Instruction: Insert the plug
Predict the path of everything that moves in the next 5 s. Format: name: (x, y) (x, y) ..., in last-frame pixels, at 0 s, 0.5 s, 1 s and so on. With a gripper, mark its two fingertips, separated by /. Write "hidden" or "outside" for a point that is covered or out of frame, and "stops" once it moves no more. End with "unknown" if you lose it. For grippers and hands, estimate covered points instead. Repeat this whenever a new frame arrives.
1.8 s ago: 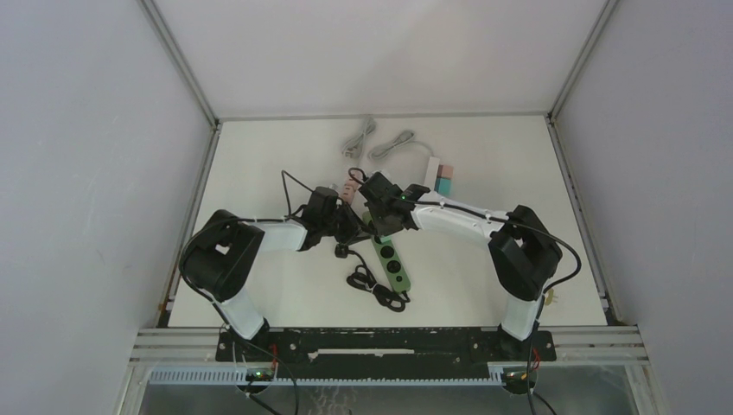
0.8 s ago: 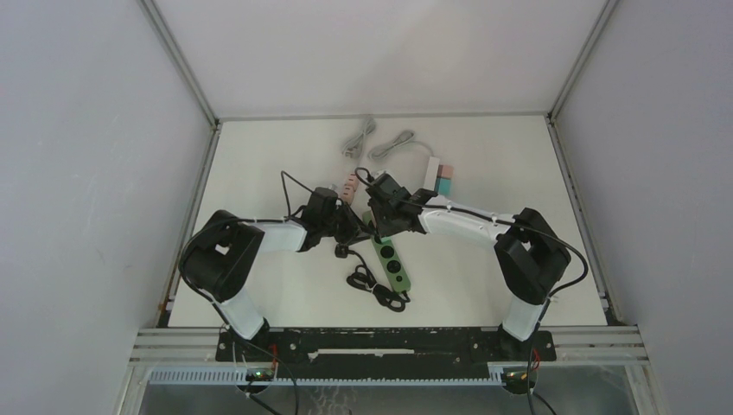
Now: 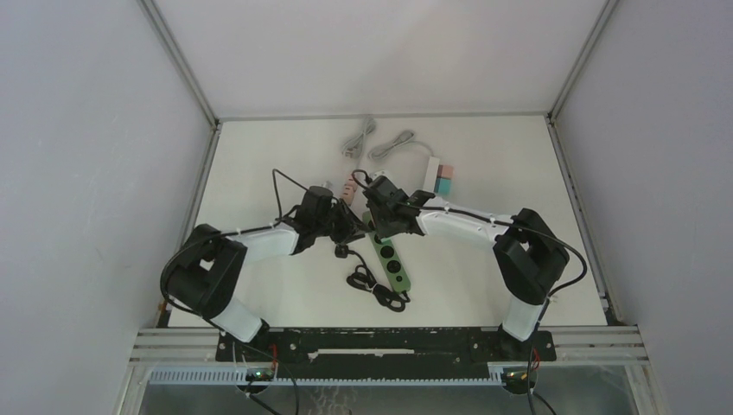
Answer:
yellow plug adapter: (544, 295) hidden (544, 295) (544, 295) (544, 295) (544, 294) (543, 294) (536, 285) (508, 268) (486, 260) (466, 253)
robot's left gripper: (365, 234)/(370, 230) (346, 226)/(359, 218) (304, 221)/(328, 211) (264, 211)/(297, 204) (250, 208)/(285, 201) (249, 210)/(285, 203) (252, 210)/(288, 204) (253, 210)/(288, 204) (255, 210)/(291, 205) (270, 210)/(304, 207) (272, 211)/(306, 208)
robot's right gripper: (381, 233)/(386, 231) (373, 237)/(396, 229) (397, 227)/(430, 221) (456, 228)/(490, 238) (518, 251)/(538, 279) (543, 272)/(551, 303) (547, 279)/(548, 307) (548, 278)/(548, 294) (516, 259)/(520, 271) (484, 243)/(490, 248) (458, 229)/(480, 240)

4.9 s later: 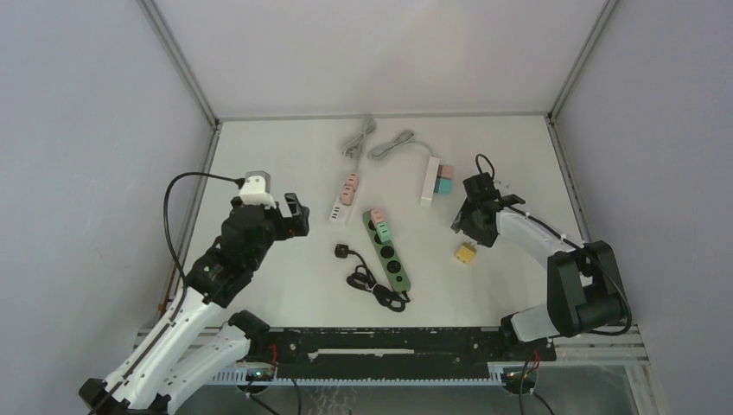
robot's left gripper: (272, 211)/(306, 208) (272, 210)/(306, 208) (273, 210)/(306, 209) (274, 211)/(308, 209) (282, 213)/(315, 212) (308, 223)/(336, 224) (329, 226)/(352, 227) (348, 233)/(365, 234) (360, 238)/(372, 239) (368, 243)/(372, 243) (366, 241)/(371, 242)
robot's right gripper: (459, 231)/(479, 241) (459, 236)/(482, 247) (458, 246)/(478, 256) (457, 249)/(471, 255) (446, 243)/(461, 246) (410, 239)/(423, 230) (382, 243)/(390, 228) (371, 251)/(375, 234) (367, 253)/(370, 236) (364, 254)/(367, 237) (359, 258)/(365, 228)

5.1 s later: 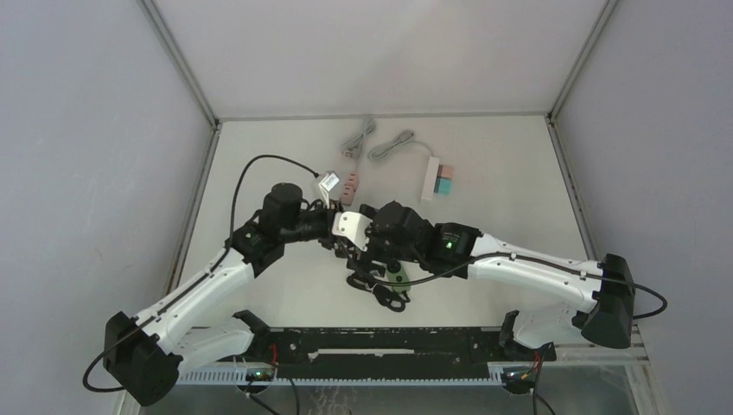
yellow plug adapter: hidden (357, 227) (354, 218) (352, 213) (353, 212) (356, 214) (365, 220) (385, 224) (401, 233) (404, 244) (400, 244)
robot's left gripper: (364, 237)/(368, 239) (349, 222)/(353, 224) (345, 213)/(348, 215) (345, 210)/(347, 212) (347, 207)/(348, 210) (350, 208)/(350, 211) (350, 211)/(354, 220) (340, 223)/(356, 222) (341, 247)/(361, 239) (362, 237)/(374, 230) (368, 243)/(375, 238)
robot's right gripper: (358, 260)/(366, 227) (364, 248)/(380, 216) (367, 227)/(381, 211) (352, 215)/(357, 208) (353, 214)/(355, 209) (354, 214)/(355, 211) (364, 221)/(366, 217) (385, 224)/(391, 221) (400, 236)/(407, 233) (401, 244)/(409, 241) (394, 244)/(402, 241)

